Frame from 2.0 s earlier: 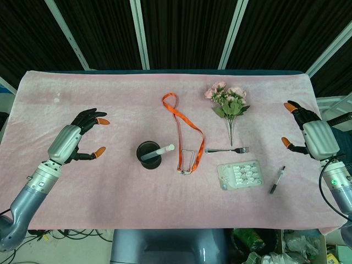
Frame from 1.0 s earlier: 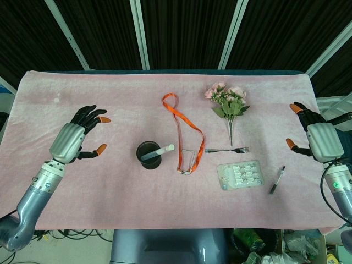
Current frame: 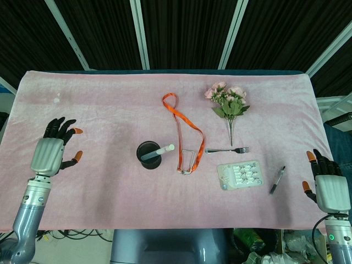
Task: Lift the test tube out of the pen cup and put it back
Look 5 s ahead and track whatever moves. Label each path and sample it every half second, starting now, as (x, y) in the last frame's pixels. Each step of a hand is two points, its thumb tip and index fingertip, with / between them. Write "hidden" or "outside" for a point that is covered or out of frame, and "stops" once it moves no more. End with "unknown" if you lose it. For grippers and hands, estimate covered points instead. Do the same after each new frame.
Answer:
test tube with white cap: (158, 152) (158, 152) (158, 152) (158, 152) (158, 152) (158, 153) (159, 153) (158, 152) (156, 151) (144, 145) (123, 130)
left robot hand: (82, 151)/(83, 131) (114, 149)/(117, 132) (146, 152)/(149, 138) (153, 157)/(156, 144) (153, 156)/(156, 146) (154, 156)/(157, 147) (157, 157)/(159, 149) (156, 156)/(158, 148) (153, 155)/(156, 148) (141, 149)/(144, 141) (120, 133)/(123, 126)

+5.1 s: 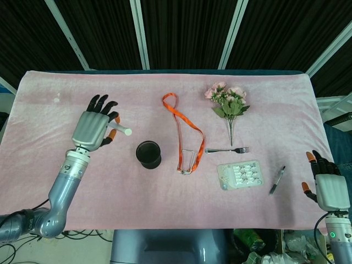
test tube with white cap: (118, 128) (112, 131) (128, 131) (133, 144) (149, 147) (172, 137) (180, 140) (172, 156) (166, 167) (170, 161) (164, 166)
left robot hand: (115, 130)/(119, 123) (106, 133)/(108, 126) (131, 139)/(134, 130) (137, 150)/(142, 140) (149, 148)/(155, 139) (165, 133)/(171, 126) (181, 147)/(186, 139) (175, 163)/(182, 154) (164, 165)/(171, 159) (166, 161)/(173, 154) (169, 174)/(175, 164)

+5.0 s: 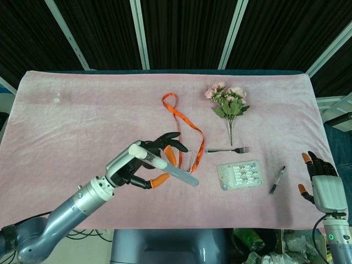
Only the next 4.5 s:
test tube with white cap: (164, 166) (153, 163) (153, 149) (146, 138) (147, 143) (149, 149) (150, 151) (152, 152) (157, 154) (157, 154)
left robot hand: (169, 174)/(175, 164) (159, 170)/(164, 160) (150, 152)/(157, 143) (147, 144)/(149, 135) (147, 148)/(148, 139) (148, 153)/(149, 144) (148, 155)/(150, 147) (150, 156)/(152, 148) (150, 157)/(153, 150) (147, 156)/(151, 147)
right robot hand: (299, 185)/(303, 153) (300, 184)/(304, 153) (301, 184)/(305, 153) (302, 184)/(306, 152) (303, 183)/(308, 152) (304, 183)/(308, 151) (304, 183)/(308, 151) (305, 182)/(309, 151) stops

